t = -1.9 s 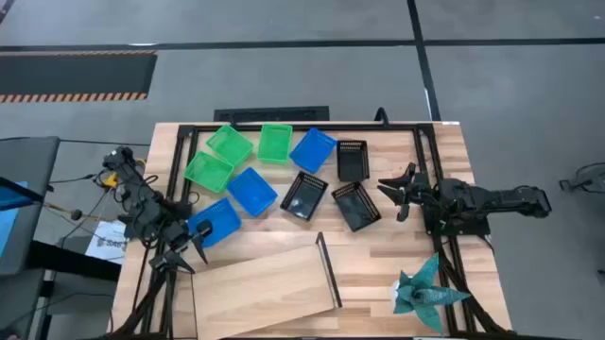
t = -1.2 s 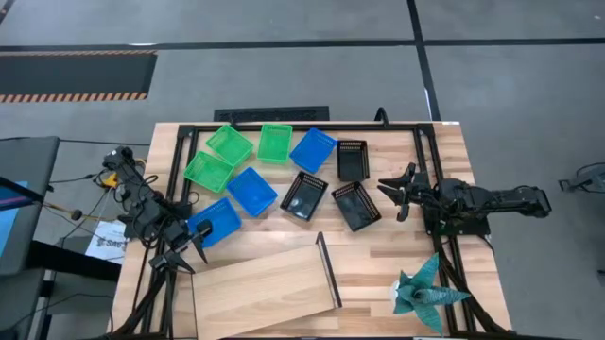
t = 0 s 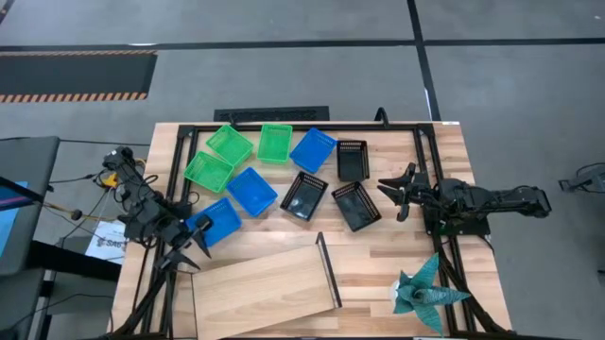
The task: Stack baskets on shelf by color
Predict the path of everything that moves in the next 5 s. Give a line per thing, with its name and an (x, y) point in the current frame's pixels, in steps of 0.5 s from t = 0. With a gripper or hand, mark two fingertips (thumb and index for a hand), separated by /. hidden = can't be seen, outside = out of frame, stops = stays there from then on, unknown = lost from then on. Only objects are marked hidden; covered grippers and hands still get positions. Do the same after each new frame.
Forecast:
robot's left gripper: (210, 259)/(201, 269) (204, 243)/(195, 254) (206, 194)/(203, 206) (204, 170)/(202, 178) (214, 168)/(218, 174) (249, 172)/(256, 181) (227, 143)/(237, 148) (206, 144)/(219, 150) (212, 157)/(225, 164) (220, 173)/(231, 182) (225, 175)/(237, 183)

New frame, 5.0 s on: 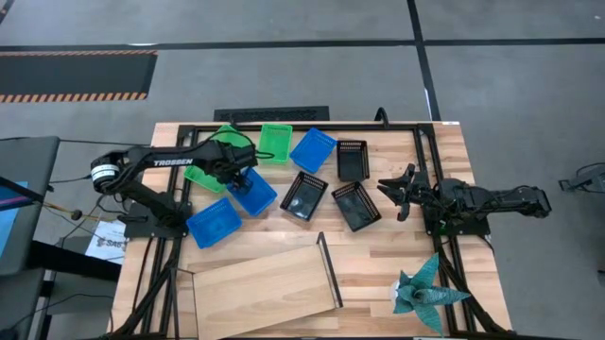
blue plastic basket: (251, 192) (251, 192) (251, 192) (251, 192) (255, 194) (255, 196) (254, 198) (286, 249) (295, 279) (298, 279) (301, 278)
robot's left gripper: (225, 175)/(237, 183) (235, 169)/(245, 178) (238, 169)/(248, 178) (240, 174)/(249, 183) (245, 180)/(245, 180) (243, 176)/(243, 176) (248, 180)/(248, 180) (285, 227)/(285, 227) (290, 254)/(290, 254) (293, 256)/(293, 256) (298, 255)/(298, 255)

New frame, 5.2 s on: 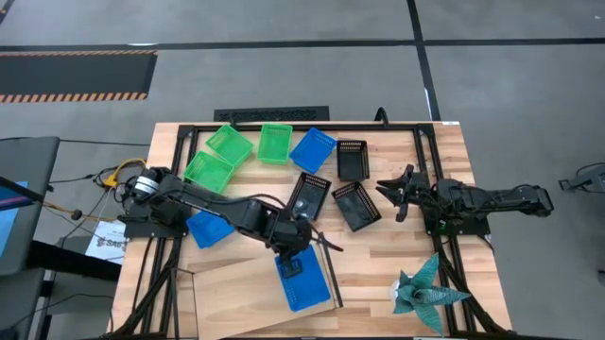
robot's left gripper: (299, 252)/(299, 252) (299, 259)/(299, 260) (305, 258)/(305, 258) (304, 253)/(306, 261) (275, 210)/(280, 221) (233, 212)/(240, 220) (226, 212)/(234, 217) (233, 205)/(237, 215) (235, 204)/(234, 214) (236, 210)/(231, 219) (236, 205)/(232, 214)

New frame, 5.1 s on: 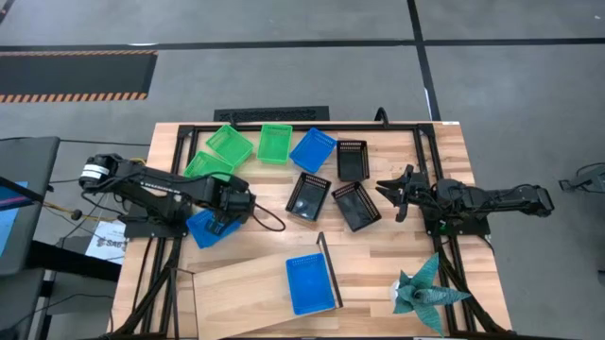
blue plastic basket: (214, 223) (214, 223) (215, 225) (224, 228) (249, 213) (280, 229) (299, 267) (305, 281) stops
robot's left gripper: (236, 205)/(232, 213) (237, 209)/(233, 214) (237, 208)/(234, 213) (234, 212)/(233, 212) (247, 193)/(247, 193) (282, 205)/(282, 205) (298, 243)/(298, 243) (301, 251)/(301, 251) (300, 252)/(300, 252) stops

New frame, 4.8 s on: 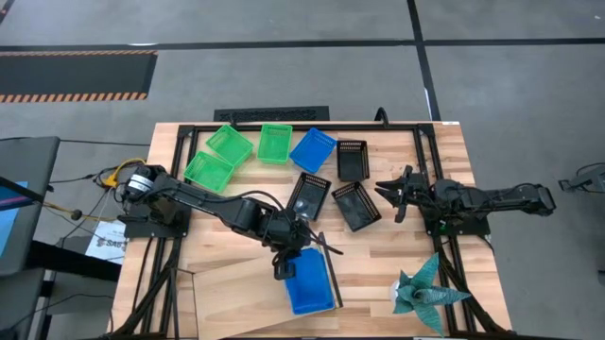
robot's left gripper: (300, 252)/(300, 255) (305, 250)/(305, 258) (303, 246)/(303, 249) (304, 255)/(304, 255) (306, 256)/(306, 256) (307, 261)/(307, 261) (304, 229)/(304, 229) (300, 169)/(299, 178) (292, 146)/(289, 158) (287, 155)/(281, 164) (279, 152)/(275, 161)

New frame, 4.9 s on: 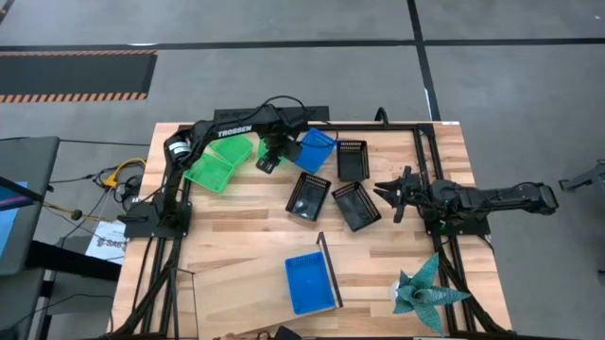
human hand: (230, 335)/(255, 337) outside outside outside outside outside outside outside (262, 333)/(268, 338) (264, 330)/(271, 337) (262, 327)/(270, 336)
robot's left gripper: (282, 155)/(277, 163) (285, 132)/(285, 140) (294, 98)/(300, 105) (298, 120)/(302, 127) (290, 122)/(295, 129) (288, 131)/(292, 138) (292, 155)/(293, 162) (294, 160)/(291, 168) (296, 161)/(292, 169) (298, 158)/(294, 166) (297, 156)/(294, 164)
robot's right gripper: (374, 190)/(376, 184) (374, 190)/(376, 184) (374, 190)/(376, 184) (374, 190)/(376, 184) (381, 158)/(385, 154) (370, 151)/(375, 147) (370, 169)/(375, 165) stops

